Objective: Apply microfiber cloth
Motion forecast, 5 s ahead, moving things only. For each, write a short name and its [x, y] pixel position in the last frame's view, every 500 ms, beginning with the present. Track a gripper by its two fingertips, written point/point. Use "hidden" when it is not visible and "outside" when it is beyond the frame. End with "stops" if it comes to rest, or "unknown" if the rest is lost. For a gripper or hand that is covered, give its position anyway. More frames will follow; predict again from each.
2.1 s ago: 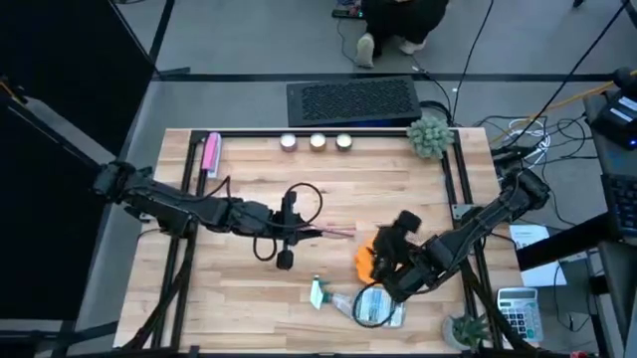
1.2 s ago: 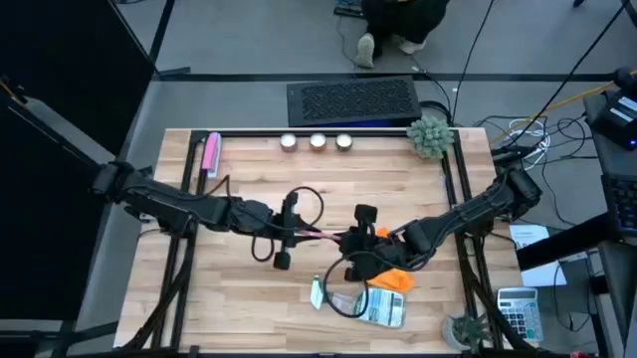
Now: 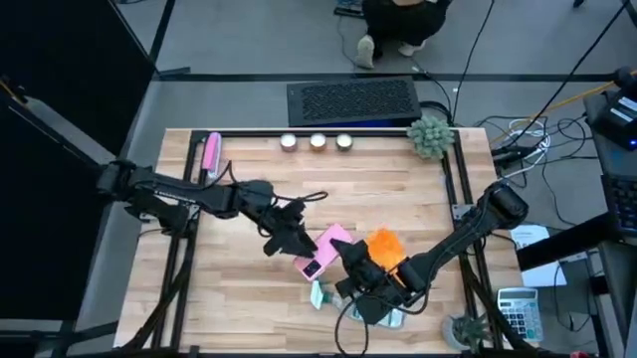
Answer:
pink smartphone: [323, 252] [325, 258] [321, 245] [319, 236] [317, 228] [312, 227] [294, 260] [286, 270] [288, 277] [289, 278] [293, 280]
left gripper: [315, 257]/[317, 249] [309, 245]/[313, 238] [312, 265]/[317, 259] [310, 253]/[313, 247] [309, 241]/[309, 235] [304, 238]/[303, 232] [286, 267]/[285, 262] [278, 277]/[278, 271] [280, 283]/[280, 277] [282, 283]/[282, 278] [285, 285]/[285, 279]
right gripper: [330, 241]/[333, 245] [332, 247]/[335, 251] [328, 233]/[332, 240] [335, 267]/[339, 264] [341, 302]/[345, 289] [352, 327]/[356, 305] [379, 314]/[384, 289] [392, 317]/[397, 295] [393, 321]/[397, 298] [392, 322]/[396, 299] [398, 323]/[401, 300]

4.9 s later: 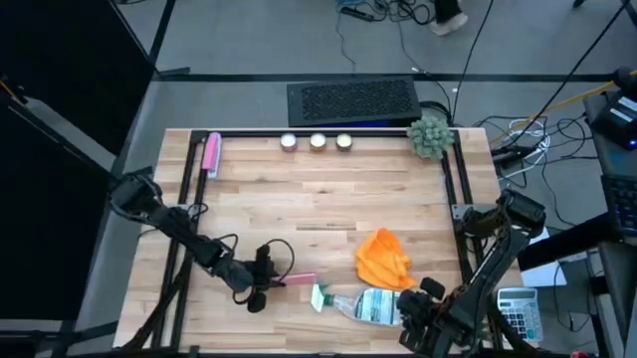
pink smartphone: [293, 280] [292, 279] [288, 275] [279, 266] [264, 252] stops
clear spray bottle: [362, 304] [362, 309] [362, 314] [360, 310] [359, 308] [359, 308] [355, 306] [352, 305] [345, 303] [338, 299] [332, 297]
left gripper: [286, 285]/[286, 279] [284, 285]/[284, 279] [281, 282]/[281, 275] [272, 272]/[271, 266] [256, 260]/[254, 252] [253, 262]/[251, 247] [259, 274]/[254, 254] [285, 310]/[281, 288] [298, 314]/[295, 296] [306, 309]/[304, 296] [316, 306]/[314, 292]
right gripper: [397, 323]/[400, 299] [400, 324]/[403, 302] [403, 324]/[406, 303] [402, 321]/[404, 302] [403, 321]/[404, 301] [401, 318]/[402, 299] [396, 316]/[400, 298] [390, 307]/[396, 294] [378, 303]/[384, 293] [364, 299]/[369, 292] [351, 299]/[356, 292]

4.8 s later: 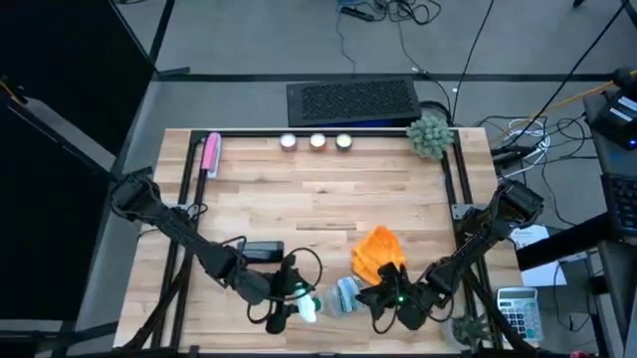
pink smartphone: [261, 252] [261, 252] [261, 252] [261, 252] [269, 256] [280, 261] [292, 260] [292, 260] [297, 259] [303, 259] [306, 258]
left gripper: [312, 306]/[310, 295] [319, 304]/[319, 287] [297, 290]/[301, 269] [253, 266]/[256, 246] [254, 264]/[257, 246] [261, 266]/[264, 250] [270, 271]/[273, 250] [273, 270]/[276, 250] [281, 265]/[284, 248] [290, 261]/[292, 246] [298, 266]/[299, 248]
right gripper: [355, 297]/[360, 291] [347, 298]/[352, 291] [350, 304]/[354, 295] [353, 290]/[357, 281] [339, 263]/[344, 256] [324, 245]/[330, 239] [320, 250]/[326, 243] [322, 256]/[327, 250] [317, 258]/[324, 252] [313, 261]/[320, 255] [310, 262]/[318, 256]

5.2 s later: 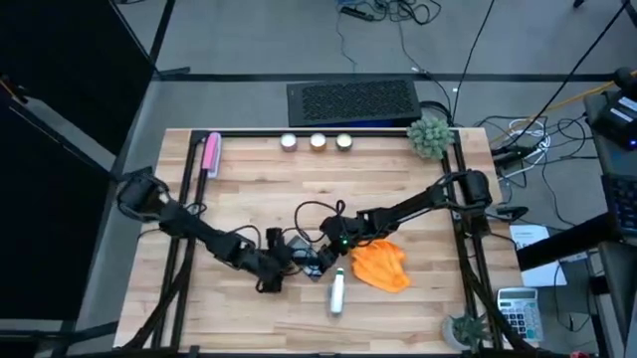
pink smartphone: [306, 258] [313, 258] [314, 256] [331, 234] [336, 214] [326, 235] [323, 232] [323, 223] [310, 198] [302, 187] [303, 187]
left gripper: [302, 271]/[302, 250] [317, 271]/[317, 251] [316, 267]/[316, 247] [291, 254]/[289, 236] [299, 249]/[299, 234] [303, 238]/[307, 230] [313, 237]/[312, 232] [318, 233]/[315, 228] [305, 210]/[302, 206] [297, 200]/[295, 197] [298, 200]/[296, 197]
right gripper: [310, 263]/[317, 257] [315, 260]/[321, 254] [315, 258]/[321, 252] [333, 235]/[338, 229] [339, 215]/[343, 212] [328, 232]/[332, 236] [323, 229]/[327, 233] [322, 222]/[326, 227] [338, 231]/[348, 220] [371, 257]/[383, 230] [365, 303]/[368, 277]

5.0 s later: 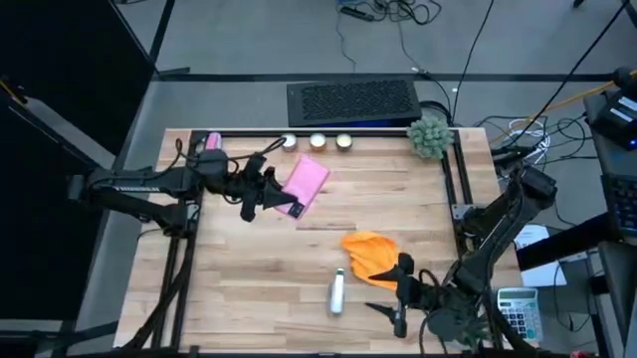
pink smartphone: [303, 187] [303, 186] [309, 195] [316, 203] [322, 212] [330, 230] [334, 241] [334, 241] [328, 236] [314, 223] [310, 221]
clear spray bottle: [336, 293] [336, 293] [336, 293] [336, 293] [336, 293] [336, 291] [335, 287] [333, 280] [327, 279] [325, 287] [324, 287]
left gripper: [298, 200]/[296, 197] [299, 198]/[297, 195] [305, 207]/[303, 203] [311, 215]/[309, 211] [317, 224]/[315, 219] [325, 242]/[323, 237] [329, 252]/[327, 247] [328, 252]/[326, 247] [322, 246]/[320, 241] [309, 233]/[307, 229] [305, 232]/[303, 227]
right gripper: [365, 303]/[368, 277] [360, 308]/[362, 276] [352, 308]/[353, 275] [344, 308]/[344, 274] [335, 308]/[335, 272] [336, 303]/[335, 271] [336, 297]/[334, 271] [335, 288]/[332, 271] [326, 285]/[332, 256] [332, 296]/[337, 264] [365, 282]/[371, 257]

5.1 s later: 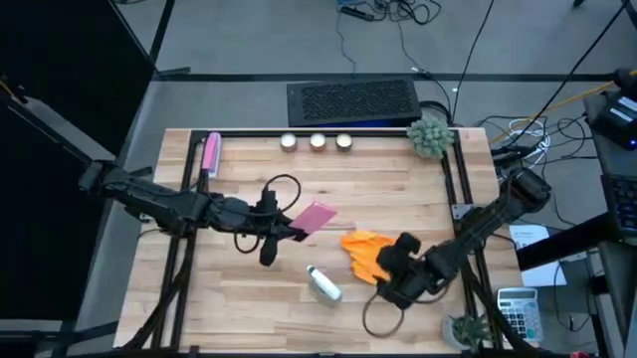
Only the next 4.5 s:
pink smartphone: [310, 222] [315, 223] [320, 210] [327, 202] [328, 220] [328, 205] [327, 202] [327, 206] [325, 184] [324, 172]
orange microfiber cloth: [373, 257] [375, 256] [355, 225] [335, 213] [337, 195] [337, 205] [327, 203] [357, 202] [339, 208] [329, 200]
left gripper: [305, 233]/[303, 228] [309, 234]/[307, 229] [316, 221]/[314, 216] [321, 213]/[319, 208] [324, 232]/[322, 227] [322, 217]/[320, 212] [320, 213]/[318, 208] [325, 217]/[323, 212] [326, 196]/[323, 193] [325, 186]/[322, 183]
right gripper: [373, 277]/[379, 255] [367, 264]/[371, 256] [365, 234]/[368, 229] [344, 218]/[347, 212] [347, 200]/[350, 194] [353, 212]/[357, 206] [332, 204]/[335, 198] [371, 208]/[375, 203] [350, 212]/[354, 207] [336, 202]/[340, 196]

